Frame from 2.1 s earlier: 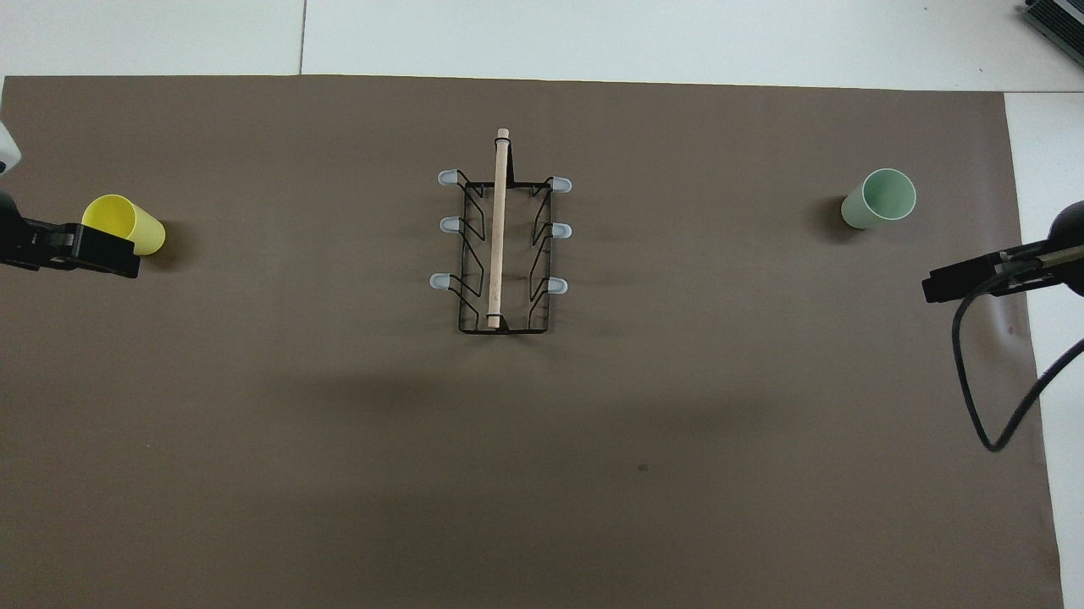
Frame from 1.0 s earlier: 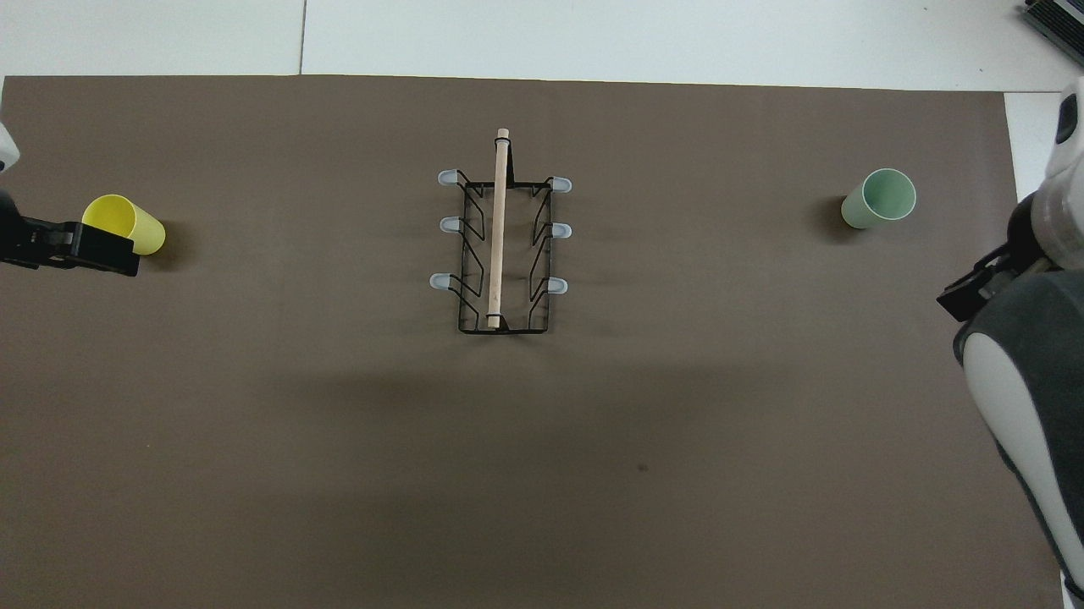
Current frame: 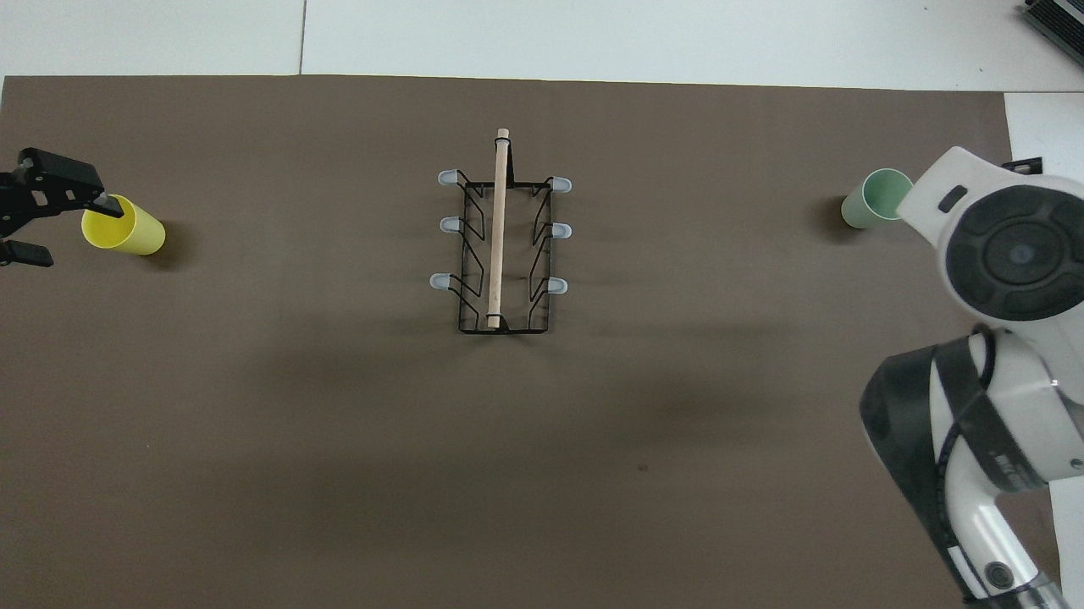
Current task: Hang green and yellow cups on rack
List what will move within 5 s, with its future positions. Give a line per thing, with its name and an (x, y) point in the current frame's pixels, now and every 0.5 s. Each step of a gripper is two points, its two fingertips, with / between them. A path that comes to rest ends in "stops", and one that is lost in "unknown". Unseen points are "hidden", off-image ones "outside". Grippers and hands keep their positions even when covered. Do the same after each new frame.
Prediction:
yellow cup: (124, 225) (124, 225) (124, 225) (124, 225) (124, 225) (124, 225) (124, 225) (128, 221) (138, 212) (136, 183) (131, 148)
green cup: (879, 198) (879, 198) (879, 198) (879, 198) (879, 198) (879, 198) (887, 203) (898, 208) (895, 201) hidden hidden
robot's left gripper: (111, 208)/(47, 255) (68, 177)/(33, 243) (46, 172)/(29, 235) (36, 177)/(39, 238) (53, 209)/(71, 264) (77, 218)/(101, 271) (100, 217)/(136, 261) (113, 206)/(150, 250) (128, 194)/(163, 241) (152, 160)/(171, 201) (121, 117)/(135, 166)
robot's right gripper: (1028, 197)/(1035, 285) (908, 177)/(939, 246) (869, 181)/(898, 240) (832, 187)/(860, 241) (834, 190)/(862, 240) (836, 190)/(867, 237) (869, 183)/(902, 227) (880, 186)/(904, 218) (876, 183)/(899, 216) (894, 173)/(904, 213) (879, 168)/(865, 213)

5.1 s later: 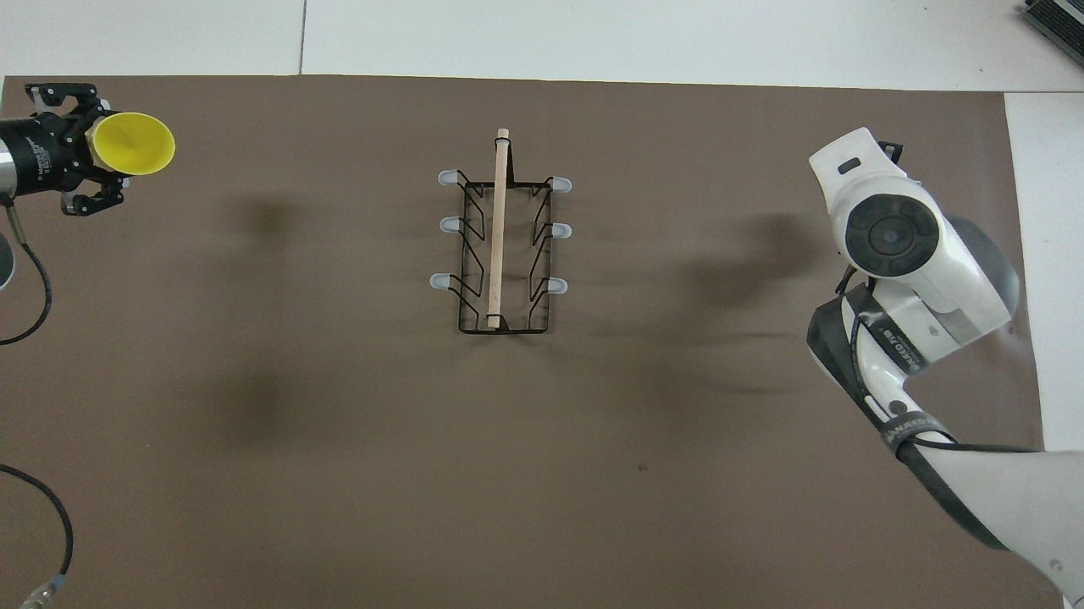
yellow cup: (130, 144) (164, 164) (233, 194) (340, 220) (369, 216) (406, 260) (432, 274) (449, 286) stops
green cup: hidden (865, 179) (838, 159) (822, 151) (806, 136) (769, 92) (782, 122) (740, 176) (644, 223) (614, 241) (583, 259)
robot's left gripper: (123, 114)/(136, 164) (186, 136)/(176, 185) (261, 164)/(234, 205) (337, 181)/(299, 214) (382, 200)/(344, 230) (424, 237)/(384, 263) (450, 245)/(401, 276) (437, 224)/(377, 260) (371, 189)/(305, 220) (327, 195)/(254, 214) (223, 231)/(141, 230)
robot's right gripper: (876, 169)/(859, 214) (891, 155)/(858, 199) (840, 124)/(799, 161) (841, 142)/(800, 180) (798, 98)/(756, 136) (768, 51)/(732, 92) (768, 85)/(741, 136) (737, 134)/(713, 186) (632, 196)/(606, 247) (579, 238)/(553, 286) (575, 240)/(548, 285)

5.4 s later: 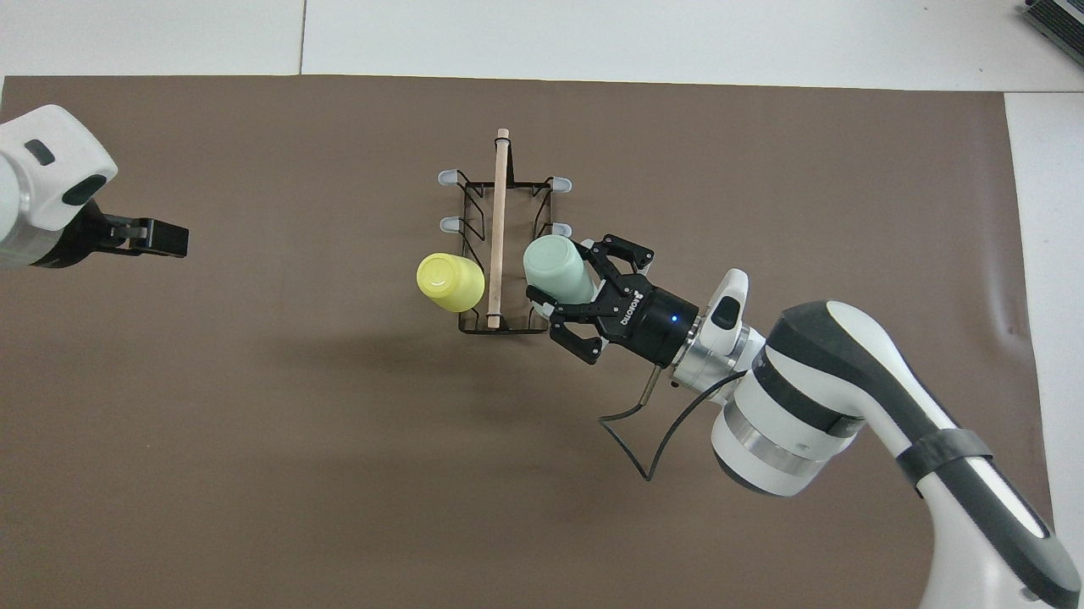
robot's left gripper: (149, 255)/(63, 249) (119, 257)/(29, 249) (118, 276)/(27, 266) (126, 283)/(36, 273) stops
robot's right gripper: (543, 248)/(516, 292) (535, 244)/(509, 284) (537, 249)/(513, 288) (538, 248)/(514, 287) (569, 243)/(531, 293) (556, 252)/(511, 303) (608, 201)/(563, 268) (750, 154)/(734, 242) (828, 205)/(828, 292) (840, 234)/(839, 317) (881, 260)/(849, 332)

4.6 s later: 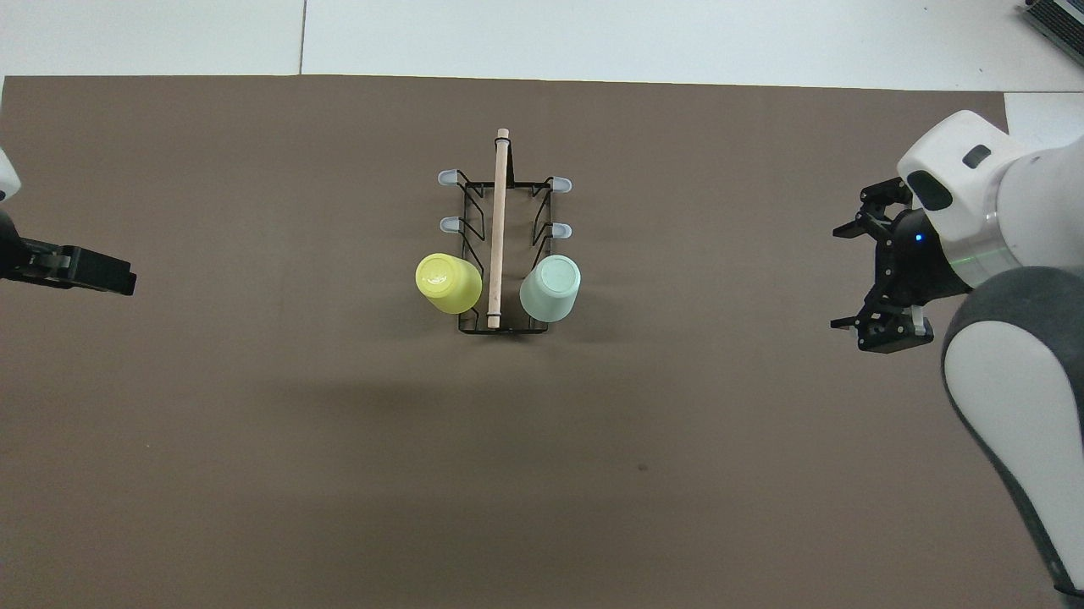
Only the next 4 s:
robot's right gripper: (846, 242)/(841, 325) (888, 262)/(849, 329) (945, 255)/(888, 307) (918, 261)/(841, 291) (937, 255)/(854, 274) (943, 256)/(858, 270) (951, 257)/(865, 269) (964, 267)/(878, 277) (1003, 261)/(916, 264)

